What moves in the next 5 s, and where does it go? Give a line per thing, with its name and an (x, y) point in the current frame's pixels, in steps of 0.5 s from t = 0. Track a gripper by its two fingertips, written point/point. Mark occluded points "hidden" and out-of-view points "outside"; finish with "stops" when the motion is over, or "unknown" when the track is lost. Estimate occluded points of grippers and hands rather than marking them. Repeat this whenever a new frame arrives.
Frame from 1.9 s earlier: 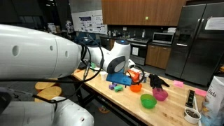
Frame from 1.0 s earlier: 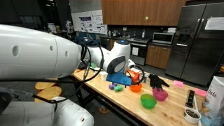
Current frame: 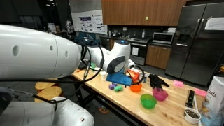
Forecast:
gripper: (126, 87)/(114, 84) (126, 87)/(114, 84) (126, 87)/(114, 84) (126, 87)/(114, 84) (126, 87)/(114, 84) (126, 87)/(114, 84) (126, 87)/(114, 84) (130, 82)/(118, 82) (138, 66)/(126, 70) (146, 53)/(138, 60) (143, 51)/(139, 57)

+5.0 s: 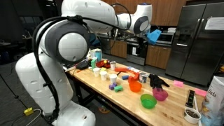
gripper: (143, 51)/(139, 57) (140, 56)/(137, 61) (139, 57)/(137, 61) (141, 56)/(140, 59) (141, 56)/(141, 59) (142, 57)/(142, 58) (141, 58)/(141, 60) (134, 67)/(137, 69) (131, 70)/(135, 73) (125, 72)/(131, 74) (123, 72)/(129, 74)

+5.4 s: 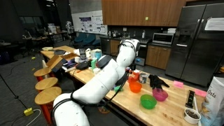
gripper: (124, 72)/(130, 74) (128, 69)/(135, 70) (126, 72)/(133, 73) (124, 75)/(131, 77) (124, 75)/(130, 76) (124, 73)/(131, 76) (123, 75)/(130, 77) (123, 76)/(130, 77) (123, 76)/(129, 77) (125, 77)/(127, 78) (125, 77)/(129, 78)

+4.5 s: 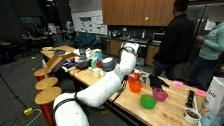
red arch-shaped foam block: (134, 78) (134, 78) (134, 78) (134, 78) (134, 78) (134, 78) (138, 78) (143, 76) (146, 72) (147, 69) (139, 68)
silver tin can: (143, 78) (143, 78) (143, 78) (143, 78) (143, 78) (144, 78) (148, 82) (151, 86) stops
gripper: (125, 77)/(127, 78) (125, 77)/(129, 78) (127, 76)/(133, 78) (128, 77)/(133, 78) (129, 78)/(132, 79) (129, 78)/(131, 79) (135, 75)/(138, 76) (142, 70)/(144, 70) (145, 66)/(147, 66) (146, 61)/(148, 61) (140, 61)/(141, 61)

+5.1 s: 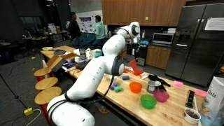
red arch-shaped foam block: (136, 68) (134, 69) (146, 62) (157, 55) (157, 50) (155, 45) (153, 45) (145, 53) (138, 57) (131, 56) hidden
gripper: (136, 61)/(137, 62) (135, 62)/(136, 62) (145, 58)/(147, 57) (156, 46)/(158, 45) (157, 42)/(160, 41) (154, 37)/(157, 37) (155, 36)/(158, 36) (146, 46)/(149, 47) (140, 51)/(143, 52) (133, 50)/(136, 51) (130, 53)/(133, 54)

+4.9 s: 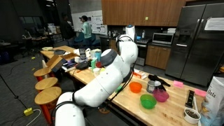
gripper: (131, 52)/(134, 53) (128, 56)/(131, 57) (124, 57)/(127, 58) (120, 59)/(123, 60) (119, 59)/(121, 60) (119, 59)/(121, 61) (121, 59)/(124, 60) (124, 56)/(127, 57) (117, 60)/(120, 61) (110, 61)/(113, 62) (107, 61)/(110, 62)

